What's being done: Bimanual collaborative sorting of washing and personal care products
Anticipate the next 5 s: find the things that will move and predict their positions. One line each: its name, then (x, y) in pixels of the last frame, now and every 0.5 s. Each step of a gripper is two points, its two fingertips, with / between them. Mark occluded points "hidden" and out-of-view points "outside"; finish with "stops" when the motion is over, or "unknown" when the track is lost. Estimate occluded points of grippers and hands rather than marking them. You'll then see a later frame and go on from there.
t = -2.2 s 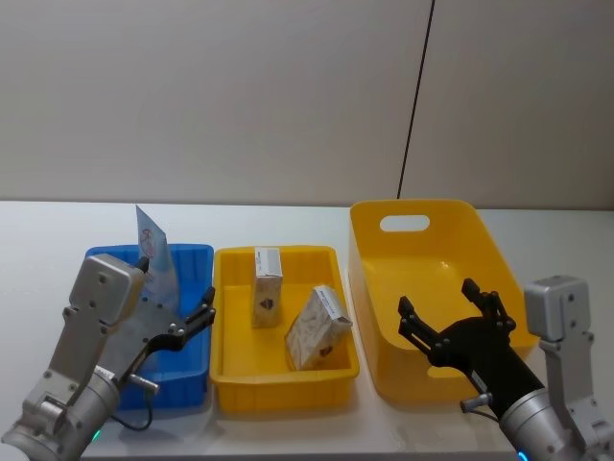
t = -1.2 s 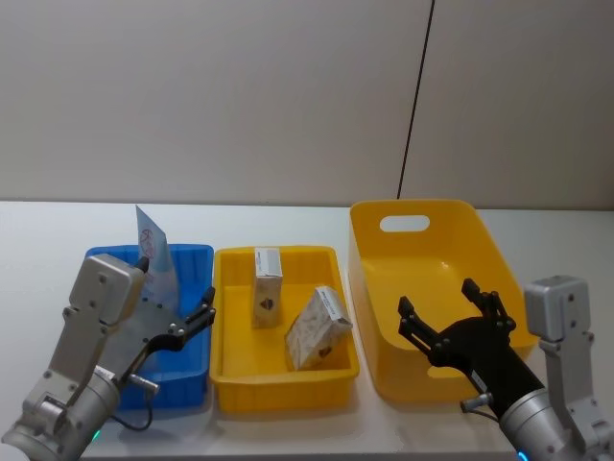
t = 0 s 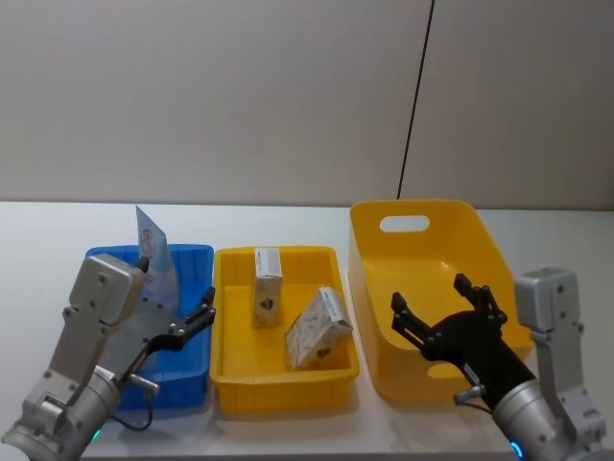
robot's right gripper: (395, 297)/(456, 277) (367, 283)/(425, 266) (336, 256)/(392, 241) (304, 230)/(358, 215) (274, 229)/(326, 214) (259, 243)/(310, 228) (255, 263)/(305, 248) (241, 274)/(290, 260) (235, 281)/(284, 267) (243, 281)/(272, 272) (250, 280)/(266, 275)

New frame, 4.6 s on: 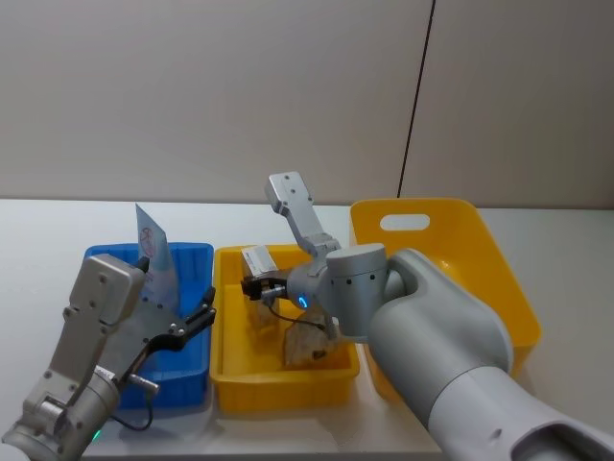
small beige patterned box: (262, 287) (258, 288) (256, 284) (251, 244) (274, 189) (343, 172) (405, 209) (425, 263) (426, 316) (450, 306) (450, 306)
robot's left gripper: (149, 261)/(210, 293) (149, 262)/(210, 293) (149, 262)/(210, 293) (149, 262)/(210, 293) (149, 262)/(210, 293) (149, 262)/(210, 293) (149, 261)/(210, 293) (149, 261)/(210, 293) (149, 261)/(210, 293) (147, 260)/(209, 291) (106, 235)/(171, 263)
robot's right gripper: (245, 280)/(270, 273) (250, 280)/(265, 275) (250, 277)/(265, 273) (243, 242)/(259, 237) (260, 180)/(277, 174) (340, 160)/(358, 155) (410, 204)/(428, 201) (426, 246)/(443, 244) (424, 259)/(453, 255) (413, 265)/(466, 258) (413, 266)/(468, 259)

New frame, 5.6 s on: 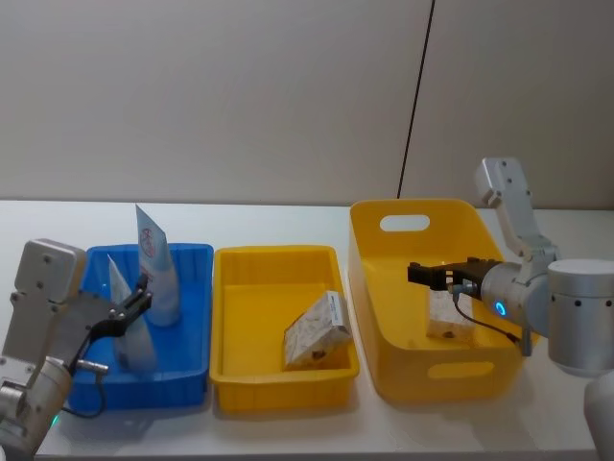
light blue and white tube: (130, 321) (130, 321) (130, 321) (130, 321) (130, 321) (130, 321) (132, 318) (132, 317) (131, 312) (117, 285) (102, 228)
robot's left gripper: (76, 258)/(143, 280) (85, 281)/(150, 301) (96, 299)/(159, 318) (95, 301)/(157, 318) (95, 292)/(156, 310) (102, 286)/(158, 302) (117, 288)/(146, 297) (125, 291)/(138, 295) (124, 291)/(137, 295) (112, 268)/(126, 272) (92, 194)/(107, 198)

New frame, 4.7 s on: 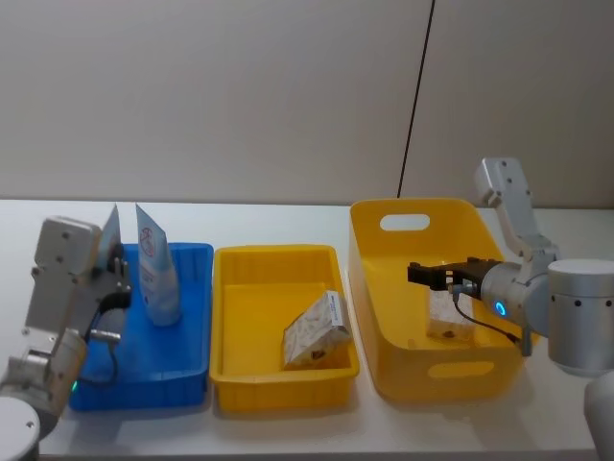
light blue and white tube: (111, 275) (101, 191) (121, 114) (167, 80) (204, 80) (237, 100) (250, 117) (253, 124) (254, 128) (254, 131) (254, 134)
robot's left gripper: (104, 245)/(117, 249) (85, 153)/(101, 157) (104, 73)/(121, 78) (155, 41)/(172, 46) (192, 45)/(208, 50) (224, 65)/(239, 71) (239, 85)/(254, 90) (243, 92)/(258, 97) (245, 96)/(260, 102) (246, 100)/(261, 106) (245, 103)/(260, 108)
robot's right gripper: (413, 266)/(468, 260) (413, 266)/(468, 258) (396, 248)/(450, 231) (351, 239)/(402, 210) (333, 243)/(382, 210) (306, 239)/(354, 204) (270, 226)/(318, 187) (256, 219)/(304, 178) (242, 210)/(289, 167) (234, 188)/(284, 145) (229, 180)/(271, 143)

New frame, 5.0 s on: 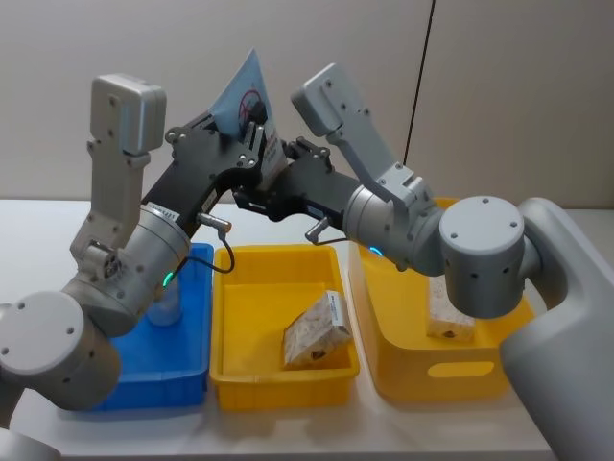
light blue and white tube: (254, 134) (254, 134) (254, 132) (254, 129) (274, 128) (340, 134) (405, 154) (440, 185) (468, 211) (464, 217) (453, 231)
robot's left gripper: (245, 103)/(260, 108) (245, 105)/(259, 110) (244, 105)/(259, 110) (238, 101)/(266, 112) (223, 95)/(283, 117) (218, 94)/(288, 119) stops
robot's right gripper: (229, 180)/(271, 143) (236, 170)/(259, 150) (239, 167)/(256, 152) (240, 165)/(255, 152) (253, 163)/(265, 153) (327, 163)/(339, 155) (409, 180)/(421, 174) (450, 211)/(461, 206) (467, 240)/(477, 236) (467, 258)/(476, 254) (454, 238)/(463, 233)

